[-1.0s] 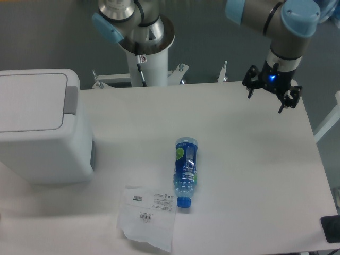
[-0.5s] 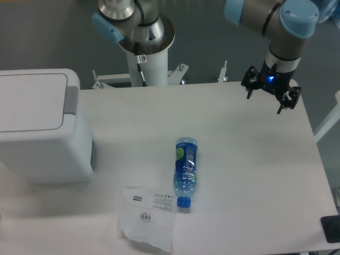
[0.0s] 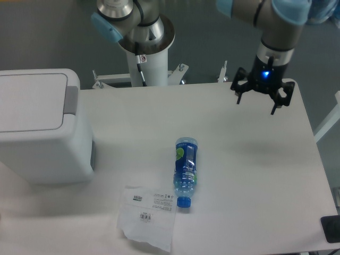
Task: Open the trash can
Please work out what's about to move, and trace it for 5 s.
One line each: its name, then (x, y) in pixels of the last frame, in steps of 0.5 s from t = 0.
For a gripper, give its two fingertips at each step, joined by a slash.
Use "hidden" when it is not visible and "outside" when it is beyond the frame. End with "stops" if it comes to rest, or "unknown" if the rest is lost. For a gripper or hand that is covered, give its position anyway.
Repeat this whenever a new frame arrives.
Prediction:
gripper: (273, 111)/(242, 101) (237, 125)/(200, 119) (180, 138)/(144, 128) (130, 115)/(93, 102) (116, 105)/(81, 91) (112, 110)/(77, 97) (109, 113)/(74, 101) (110, 114)/(75, 102) (110, 113)/(75, 101) (122, 116)/(87, 102) (192, 116)/(159, 103)

